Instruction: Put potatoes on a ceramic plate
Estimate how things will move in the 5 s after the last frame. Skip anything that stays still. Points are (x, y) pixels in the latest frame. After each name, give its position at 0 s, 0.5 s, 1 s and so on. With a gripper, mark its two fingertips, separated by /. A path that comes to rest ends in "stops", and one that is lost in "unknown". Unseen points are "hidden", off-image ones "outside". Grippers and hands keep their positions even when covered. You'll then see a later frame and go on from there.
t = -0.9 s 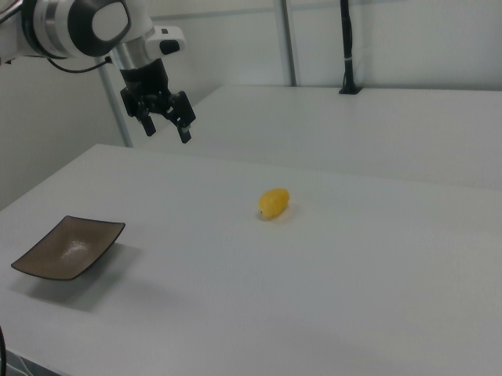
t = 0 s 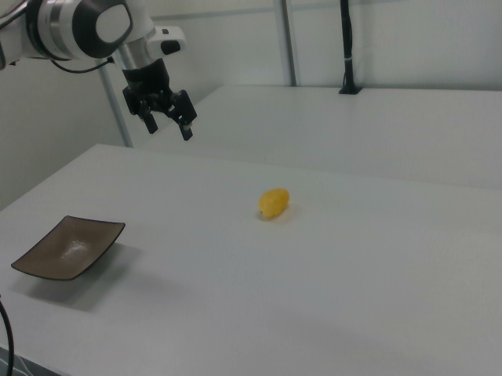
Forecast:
yellow potato: (274, 203) (274, 203) (274, 203) (274, 203) (274, 203) (274, 203) (269, 194) (259, 176) (213, 169) (148, 167) (101, 177)
gripper: (188, 138)/(156, 132) (220, 128)/(194, 118) (247, 150)/(223, 138) (266, 175)/(243, 165) (280, 192)/(256, 185) (286, 204)/(263, 197) (284, 206)/(269, 202) (278, 190)/(263, 185) (231, 156)/(215, 151) (167, 163)/(147, 160) (101, 179)/(81, 177)

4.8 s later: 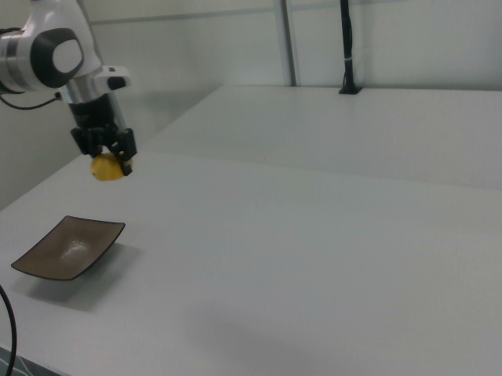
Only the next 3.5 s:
yellow potato: (111, 166) (87, 192) (63, 218) (59, 231) (61, 240) (63, 250) stops
gripper: (131, 174)/(110, 171) (76, 194)/(57, 191) (70, 225)/(53, 221) (77, 247)/(60, 243) (83, 245)/(58, 240) (101, 177)/(76, 168) (130, 154)/(109, 143) (177, 159)/(145, 152)

